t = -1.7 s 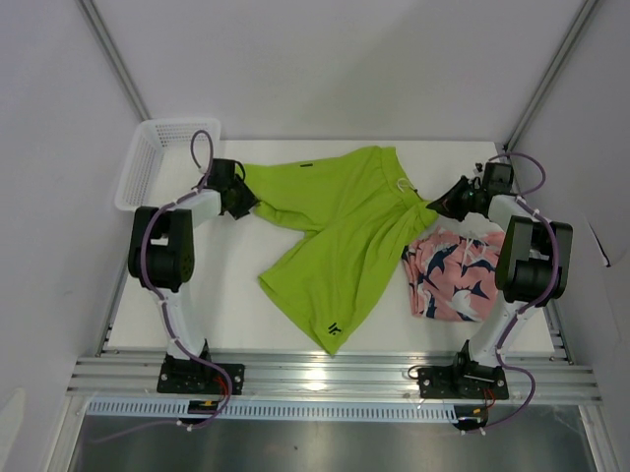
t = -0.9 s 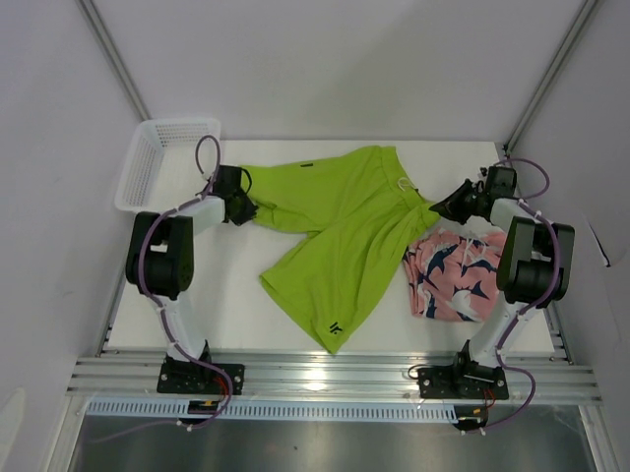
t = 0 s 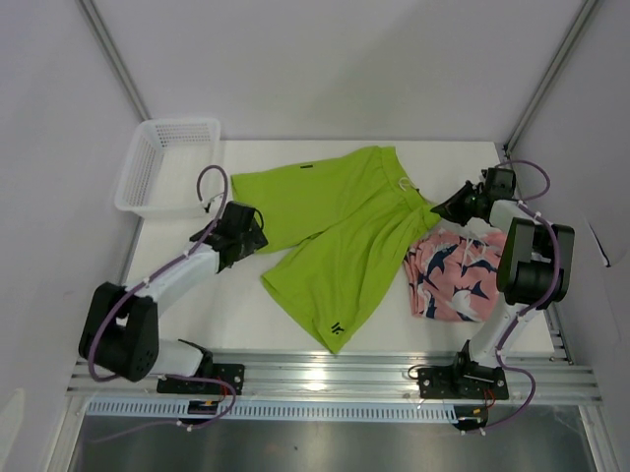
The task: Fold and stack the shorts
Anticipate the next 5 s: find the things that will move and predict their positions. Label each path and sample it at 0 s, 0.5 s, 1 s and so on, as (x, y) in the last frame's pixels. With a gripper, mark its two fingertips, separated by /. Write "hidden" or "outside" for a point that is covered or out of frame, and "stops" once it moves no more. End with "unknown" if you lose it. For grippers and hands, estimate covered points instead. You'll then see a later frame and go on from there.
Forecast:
lime green shorts: (337, 230) (335, 230) (332, 230) (332, 230) (332, 230) (332, 230) (332, 229) (334, 223) (337, 218) (341, 213) (339, 203)
robot's left gripper: (234, 254)/(259, 241) (280, 261)/(314, 266) (305, 293)/(336, 313) (317, 320)/(340, 346) (320, 332)/(335, 350) (323, 337)/(330, 345) (326, 342)/(326, 342) (319, 320)/(319, 320) (286, 281)/(286, 281) (266, 223)/(266, 223) (261, 186)/(261, 186)
robot's right gripper: (434, 211)/(434, 211) (432, 213)/(432, 213) (428, 215)/(428, 215) (426, 216)/(426, 216) (426, 216)/(426, 216) (426, 216)/(426, 216) (426, 218)/(426, 218) (429, 211)/(429, 211) (437, 190)/(437, 190) (436, 168)/(436, 168) (431, 153)/(431, 153)

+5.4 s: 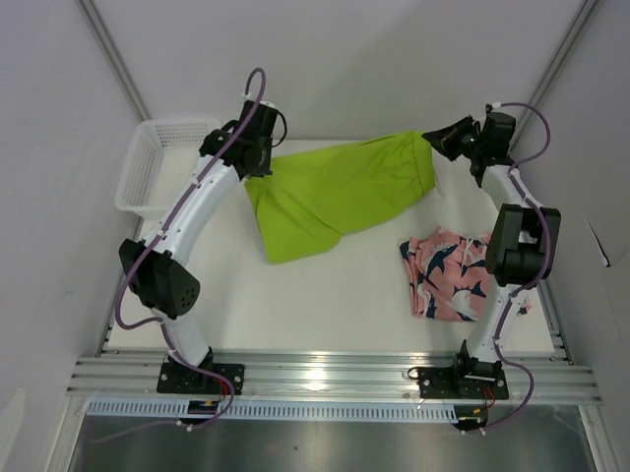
lime green shorts: (337, 193) (333, 189) (329, 189) (328, 190) (326, 190) (307, 196) (289, 223) (288, 225) stops
robot's left gripper: (255, 169)/(255, 169) (253, 166)/(253, 166) (233, 161)/(255, 161) (235, 153)/(265, 153) (263, 159)/(293, 161) (264, 169)/(295, 171) (281, 193)/(311, 198) (318, 208)/(344, 218) (329, 225)/(347, 232) (335, 241)/(347, 246) (326, 221)/(342, 228)
robot's right gripper: (425, 137)/(425, 137) (409, 126)/(409, 126) (399, 116)/(405, 131) (413, 132)/(428, 146) (402, 165)/(418, 177) (394, 200)/(396, 202) (339, 255)/(354, 259) (363, 233)/(377, 238) (360, 228)/(375, 235) (360, 233)/(365, 235) (355, 234)/(355, 234)

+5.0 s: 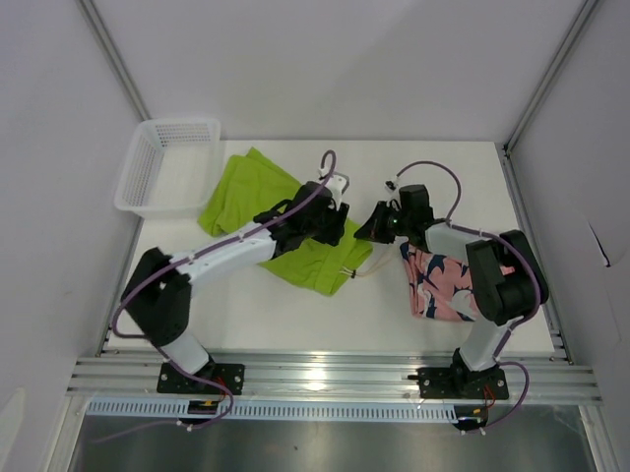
lime green shorts: (282, 223) (287, 232) stops
robot's left gripper: (328, 226)/(343, 233) (328, 227)/(343, 234) (350, 229)/(364, 237) (354, 225)/(368, 236) (349, 236)/(366, 251) (360, 248)/(377, 262) (358, 248)/(376, 259) (362, 252)/(376, 260) (369, 255)/(369, 255) (368, 259)/(368, 259) (370, 267)/(370, 267)
robot's right gripper: (356, 235)/(356, 235) (367, 252)/(367, 252) (366, 266)/(372, 269) (373, 263)/(382, 267) (379, 271)/(386, 275) (374, 271)/(376, 273) (373, 270)/(374, 271) (373, 270)/(374, 271) stops

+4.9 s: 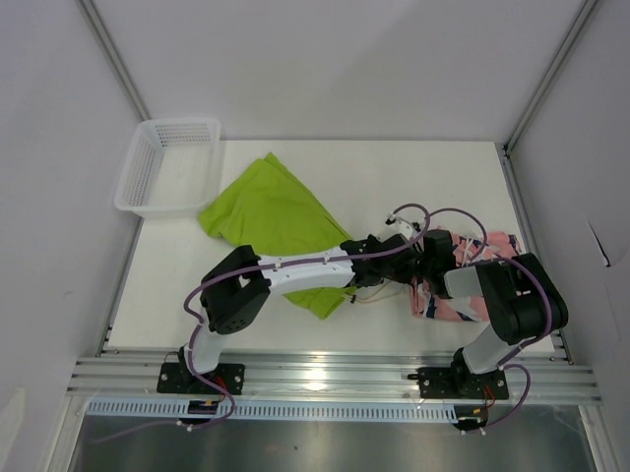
lime green shorts: (285, 236) (285, 236) (285, 236) (285, 236) (285, 236) (285, 236) (287, 239) (290, 246) (303, 244) (312, 243) (311, 243)
robot's left gripper: (370, 264)/(370, 264) (367, 271)/(367, 271) (355, 235)/(378, 245) (324, 238)/(348, 246) (299, 261)/(320, 268) (301, 277)/(320, 282) (312, 283)/(330, 286) (307, 283)/(329, 286) (257, 273)/(282, 269) (236, 283)/(260, 267) (246, 284)/(259, 260)
robot's right gripper: (373, 268)/(373, 268) (369, 261)/(373, 264) (367, 255)/(382, 265) (365, 252)/(382, 262) (354, 262)/(370, 272) (343, 267)/(357, 276) (335, 275)/(347, 283) (352, 279)/(356, 282) (377, 259)/(382, 261) (387, 259)/(391, 260) (385, 258)/(389, 260)

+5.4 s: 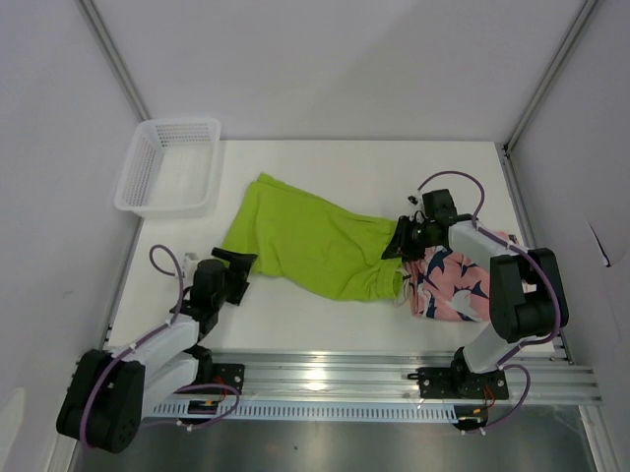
robot's left gripper: (246, 282)/(254, 256) (232, 261)/(233, 258) (222, 249)/(224, 245) (213, 247)/(230, 229) (237, 244)/(258, 231) (292, 230)/(309, 223) (307, 240)/(321, 232) (319, 241)/(332, 234) (322, 244)/(342, 236) (259, 221)/(282, 207) (241, 257)/(261, 243)
robot's right gripper: (384, 257)/(388, 258) (386, 259)/(390, 260) (390, 268)/(395, 270) (390, 266)/(394, 267) (395, 246)/(400, 246) (385, 244)/(389, 244) (378, 238)/(383, 239) (363, 226)/(367, 228) (359, 210)/(362, 213) (368, 211)/(371, 213) (358, 208)/(362, 210)

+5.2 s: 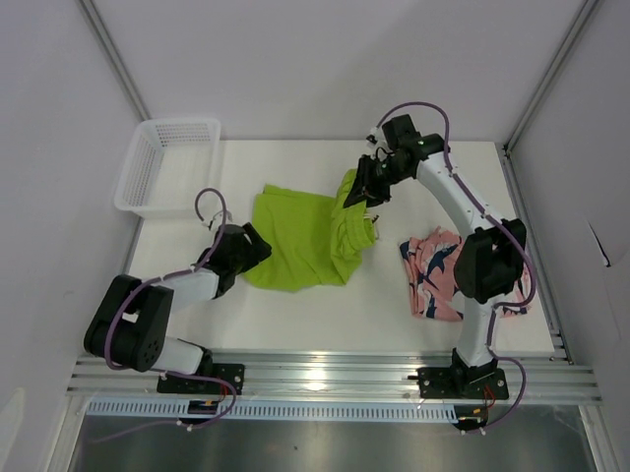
lime green shorts: (308, 236) (303, 237) (296, 238) (292, 242) (290, 247) (287, 250) (285, 250) (285, 250) (285, 250) (285, 252) (286, 259)
robot's left gripper: (250, 258)/(269, 247) (260, 262)/(278, 254) (255, 268)/(273, 259) (253, 271)/(271, 263) (245, 274)/(268, 265) (232, 280)/(257, 268) (221, 270)/(248, 257) (231, 260)/(257, 249) (248, 248)/(272, 239) (255, 249)/(277, 241) (263, 228)/(287, 222)
robot's right gripper: (345, 207)/(350, 209) (316, 204)/(320, 205) (311, 200)/(315, 202) (291, 213)/(296, 214) (276, 241)/(282, 243) (261, 227)/(277, 237) (255, 212)/(267, 225) (299, 206)/(322, 213) (325, 217)/(344, 224) (320, 232)/(326, 234) (318, 302)/(329, 303)

